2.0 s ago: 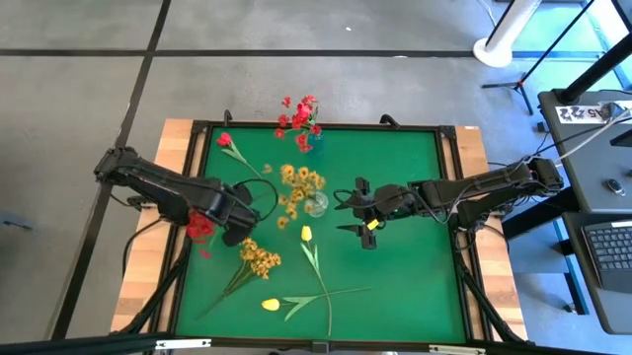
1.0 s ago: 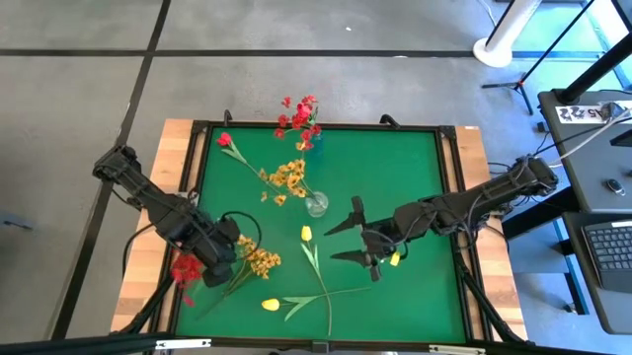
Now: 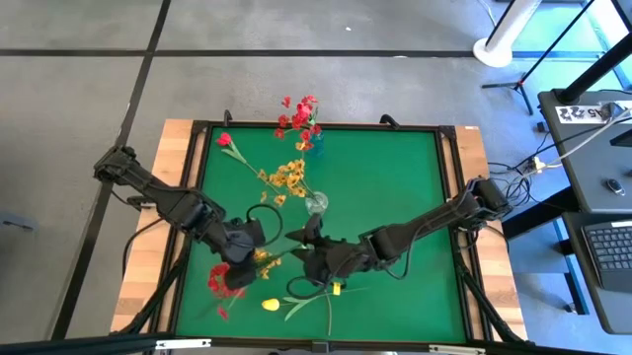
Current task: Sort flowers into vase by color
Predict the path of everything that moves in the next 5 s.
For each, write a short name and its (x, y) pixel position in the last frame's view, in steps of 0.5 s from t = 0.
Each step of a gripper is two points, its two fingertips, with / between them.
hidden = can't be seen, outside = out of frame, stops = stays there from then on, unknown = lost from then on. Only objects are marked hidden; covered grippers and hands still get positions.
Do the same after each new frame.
red flower bunch: (240, 276) (241, 275) (242, 273) (244, 269) (247, 266) (249, 265) (253, 263) (261, 263) (267, 258) (277, 234) (303, 174)
robot's left gripper: (256, 267)/(256, 267) (256, 266)/(256, 266) (257, 265)/(257, 265) (260, 260)/(260, 260) (264, 253)/(264, 254) (265, 253)/(265, 254) (266, 251)/(266, 252) (265, 246)/(265, 247) (263, 239)/(263, 242) (243, 214)/(243, 218) (235, 197)/(236, 201)
robot's right gripper: (290, 250)/(287, 235) (289, 256)/(286, 249) (287, 255)/(286, 251) (287, 244)/(285, 237) (286, 245)/(284, 239) (286, 239)/(286, 239) (289, 233)/(288, 233) (292, 228)/(292, 228) (299, 227)/(299, 227) (312, 208)/(312, 208) (317, 174)/(317, 174)

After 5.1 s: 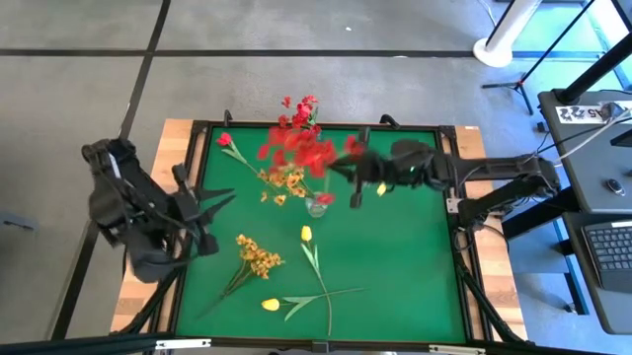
red flower bunch: (308, 161) (348, 106) (341, 98) (336, 95) (323, 95) (317, 107) (317, 112) (322, 112) stops
robot's left gripper: (235, 191)/(237, 195) (232, 176)/(233, 177) (241, 192)/(241, 192) (256, 209)/(256, 209) (258, 201)/(258, 201) (258, 201)/(258, 201) (258, 194)/(258, 194) stops
robot's right gripper: (322, 164)/(322, 164) (340, 127)/(340, 127) (335, 119)/(335, 119) (328, 112)/(328, 112) (321, 115)/(321, 115) (320, 129)/(320, 129) (320, 136)/(321, 132) (334, 144)/(338, 132) (345, 202)/(346, 191) (342, 282)/(339, 268) (334, 289)/(331, 276)

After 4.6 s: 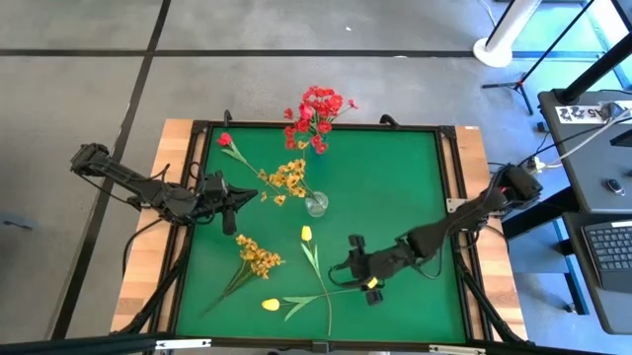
yellow tulip: (304, 301) (304, 301) (304, 301) (304, 301) (303, 298) (297, 282) (290, 267) (319, 188) (296, 176) (299, 177) (308, 178)
robot's right gripper: (341, 284)/(337, 271) (331, 295)/(328, 282) (338, 295)/(336, 283) (340, 292)/(339, 282) (346, 289)/(345, 285) (338, 282)/(338, 281) (325, 257)/(325, 257) (328, 199)/(328, 198) (306, 191)/(306, 191) (306, 195)/(306, 194) (320, 200)/(320, 200)

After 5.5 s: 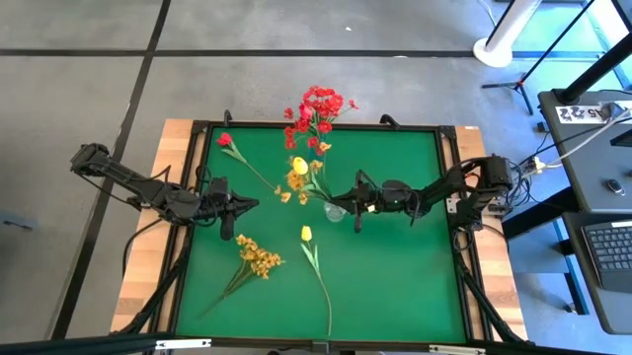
yellow tulip: (314, 183) (315, 192) (314, 198) (312, 202) (325, 226) (337, 225) (337, 225) (332, 221) (327, 219) (327, 219) (322, 217)
yellow flower bunch: (305, 181) (305, 181) (309, 181) (316, 184) (318, 206) (336, 197) (335, 196) (330, 193) (325, 191) (325, 191) (319, 190)
robot's right gripper: (329, 201)/(329, 200) (329, 204)/(329, 200) (329, 209)/(329, 200) (334, 216)/(335, 207) (340, 218)/(341, 208) (345, 214)/(347, 205) (345, 214)/(348, 205) (345, 217)/(350, 200) (349, 219)/(355, 201) (351, 222)/(357, 205) (346, 216)/(348, 209)

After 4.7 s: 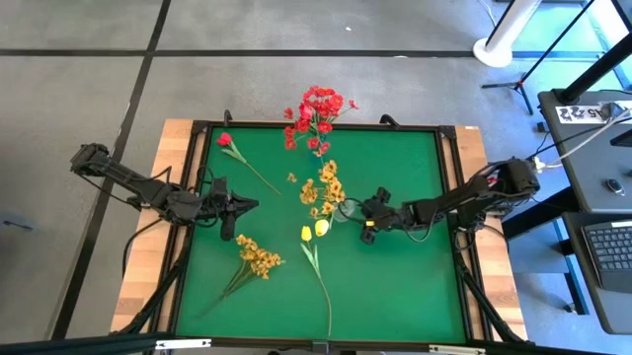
yellow tulip: (327, 219) (319, 216) (320, 217) (314, 216) stops
yellow flower bunch: (247, 269) (247, 269) (247, 269) (247, 269) (247, 269) (247, 269) (247, 269) (247, 269) (248, 268) (257, 256) (277, 263)
yellow flower bunch: (325, 191) (315, 189) (304, 191) (301, 190) stops
clear glass vase: (342, 209) (334, 207) (326, 204) (323, 204) stops
robot's left gripper: (258, 204)/(258, 204) (258, 204)/(258, 204) (258, 204)/(258, 204) (257, 207)/(257, 207) (248, 233)/(248, 233) (240, 254)/(240, 254) (220, 281)/(220, 281) (217, 290)/(222, 300) (229, 284)/(236, 294) (236, 269)/(237, 271) (264, 268)/(265, 270)
robot's right gripper: (352, 219)/(358, 207) (343, 215)/(345, 209) (334, 210)/(336, 205) (334, 212)/(336, 206) (345, 215)/(347, 209) (349, 217)/(351, 211) (348, 225)/(350, 219) (349, 227)/(351, 221) (349, 227)/(351, 221) (340, 233)/(341, 227) (336, 243)/(335, 236)

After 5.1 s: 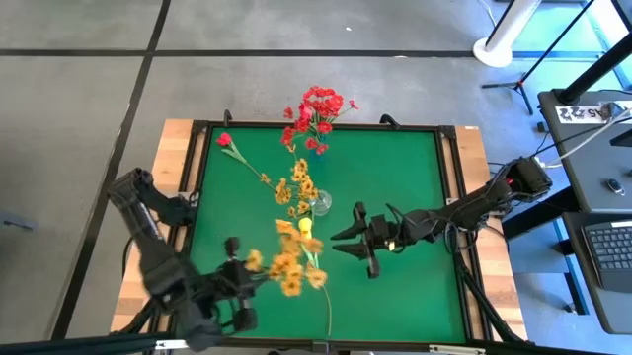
yellow flower bunch: (281, 265) (334, 251) (337, 249) (335, 245) (340, 234) (344, 233) (323, 234) (326, 215) (353, 180) (333, 167) (323, 169)
robot's left gripper: (275, 270)/(275, 272) (316, 263)/(316, 265) (325, 256)/(325, 258) (312, 258)/(312, 260) (323, 245)/(323, 246) (327, 246)/(327, 248) (324, 241)/(324, 245) (271, 231)/(273, 244) (246, 228)/(248, 235) (255, 243)/(256, 245) (263, 250)/(263, 250)
robot's right gripper: (333, 247)/(331, 239) (324, 271)/(321, 261) (323, 265)/(319, 247) (319, 253)/(318, 235) (319, 257)/(317, 239) (316, 255)/(315, 240) (315, 245)/(315, 244) (317, 229)/(317, 229) (336, 202)/(336, 202) (327, 191)/(327, 191) (323, 190)/(323, 190)

